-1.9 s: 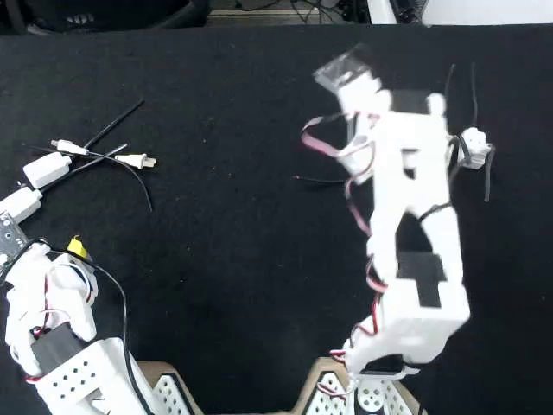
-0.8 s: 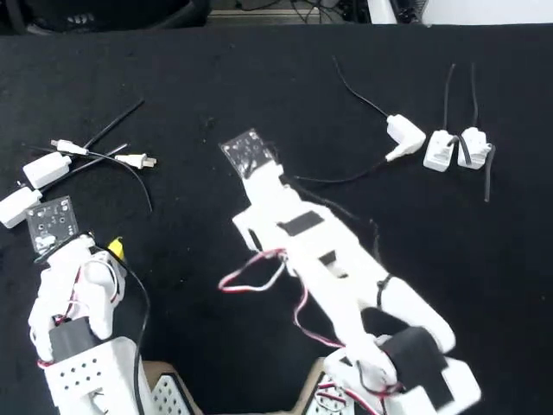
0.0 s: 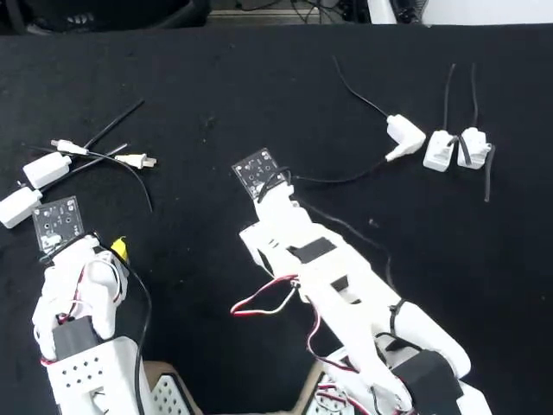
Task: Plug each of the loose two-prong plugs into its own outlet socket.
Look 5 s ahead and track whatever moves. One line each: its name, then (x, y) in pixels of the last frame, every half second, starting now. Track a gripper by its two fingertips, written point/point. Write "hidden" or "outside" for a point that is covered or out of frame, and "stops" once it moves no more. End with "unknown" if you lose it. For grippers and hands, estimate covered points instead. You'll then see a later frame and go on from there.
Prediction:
white outlet socket with black cord: (18, 207) (18, 207) (18, 207) (18, 207) (18, 207) (18, 205) (13, 204) (3, 225) hidden hidden (170, 249)
white outlet socket with black cord: (47, 169) (47, 169) (47, 169) (47, 169) (47, 169) (47, 169) (40, 161) stops
left gripper: (122, 239)/(115, 241) (64, 225)/(53, 228) (56, 241)/(31, 235) (30, 233)/(3, 217) (34, 211)/(7, 192) (37, 212)/(10, 191) (30, 212)/(9, 191) (16, 231)/(0, 212) (81, 280)/(56, 265) (138, 248)/(111, 242) (180, 243)/(149, 238)

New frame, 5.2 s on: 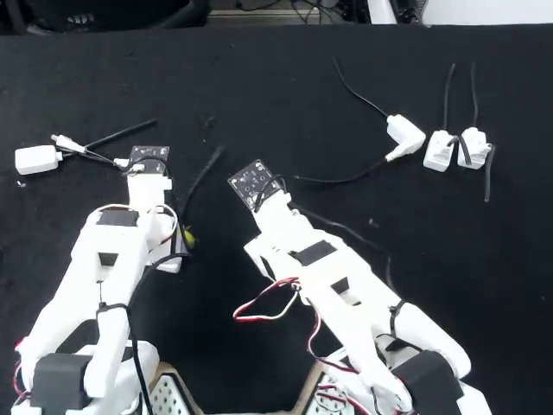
white outlet socket with black cord: (170, 249) (170, 249) (191, 251) (199, 254) (200, 255) (200, 256) (197, 262) (194, 266) hidden hidden hidden
left gripper: (192, 243)/(157, 239) (151, 231)/(126, 228) (176, 250)/(154, 248) (182, 238)/(158, 233) (187, 202)/(155, 203) (175, 190)/(141, 214) (158, 211)/(138, 227) (140, 227)/(131, 233) (120, 225)/(112, 231) (104, 223)/(97, 229) (104, 223)/(97, 229)
right gripper: (268, 243)/(284, 232) (268, 243)/(284, 232) (268, 243)/(284, 232) (268, 243)/(284, 232) (268, 243)/(284, 232) (268, 243)/(284, 232) (268, 243)/(284, 232) (256, 250)/(273, 236) (227, 269)/(243, 248) (201, 284)/(217, 257) (192, 288)/(206, 259)

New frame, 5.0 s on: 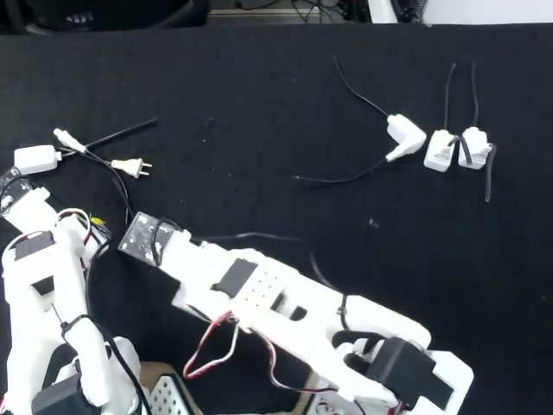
white outlet socket with black cord: hidden hidden (206, 264) (214, 263) (221, 264) (221, 268) (222, 260) (220, 253) stops
left gripper: (104, 223)/(97, 229) (104, 223)/(97, 229) (104, 223)/(97, 229) (104, 223)/(97, 229) (104, 223)/(97, 229) (104, 223)/(97, 229) (104, 223)/(97, 229) (105, 218)/(97, 225) (110, 192)/(96, 202) (115, 165)/(96, 179) (119, 151)/(90, 170)
right gripper: (192, 288)/(206, 259) (197, 280)/(211, 255) (208, 278)/(216, 250) (221, 278)/(229, 250) (232, 279)/(239, 251) (233, 282)/(240, 255) (236, 273)/(242, 246) (236, 267)/(245, 241) (249, 256)/(261, 234) (262, 244)/(276, 227) (267, 239)/(283, 225)

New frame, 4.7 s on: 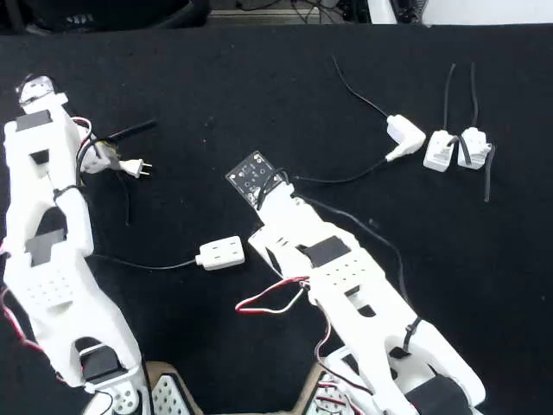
white two-prong plug with black cord: (131, 167) (131, 167) (125, 180) (122, 188) stops
left gripper: (118, 155)/(96, 169) (120, 148)/(87, 170) (114, 154)/(76, 177) (113, 174)/(69, 192) (126, 190)/(70, 205) (120, 203)/(70, 213) (90, 216)/(52, 220) (57, 225)/(23, 226) (35, 224)/(5, 225) (66, 194)/(36, 198) (89, 178)/(57, 182)

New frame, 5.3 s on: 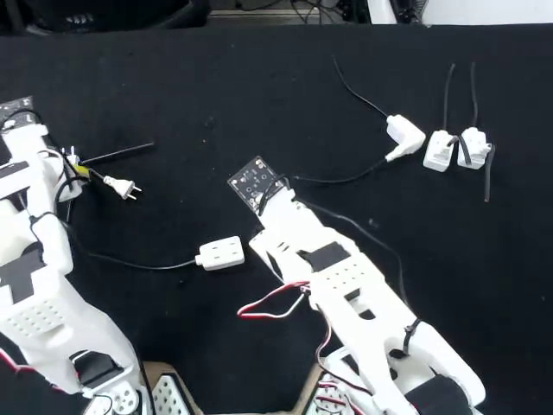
white two-prong plug with black cord: (69, 166) hidden hidden hidden hidden hidden hidden (222, 249) (222, 249) (222, 249) (231, 251)
left gripper: (88, 172)/(57, 177) (86, 175)/(66, 178) (74, 172)/(59, 175) (98, 191)/(82, 193) (172, 241)/(157, 237) (227, 270)/(213, 260) (174, 239)/(158, 237) (137, 214)/(125, 219) stops
right gripper: (267, 241)/(283, 227) (267, 241)/(283, 227) (267, 241)/(283, 227) (268, 242)/(284, 228) (287, 223)/(309, 213) (302, 207)/(329, 200) (266, 233)/(290, 219) (244, 249)/(267, 231) (231, 250)/(252, 237) (219, 251)/(237, 242) (224, 250)/(240, 245)

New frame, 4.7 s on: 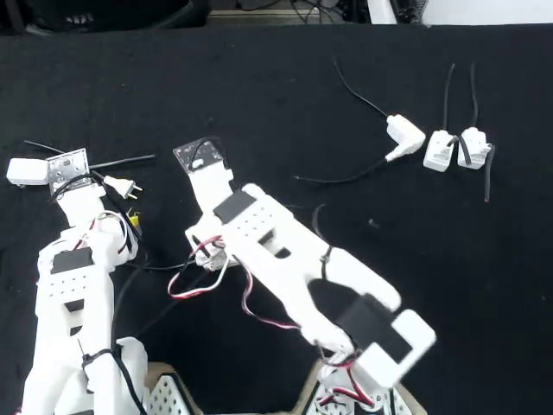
white two-prong plug with black cord: (222, 249) (238, 252) (279, 238) (305, 234) (303, 245) (303, 245) hidden hidden (290, 302) (289, 302) hidden
right gripper: (214, 252)/(231, 245) (231, 249)/(246, 245) (272, 236)/(287, 228) (298, 232)/(312, 222) (293, 245)/(312, 235) (292, 253)/(313, 241) (296, 259)/(310, 242) (297, 288)/(303, 270) (293, 308)/(296, 291) (289, 310)/(293, 293) (289, 316)/(291, 299)

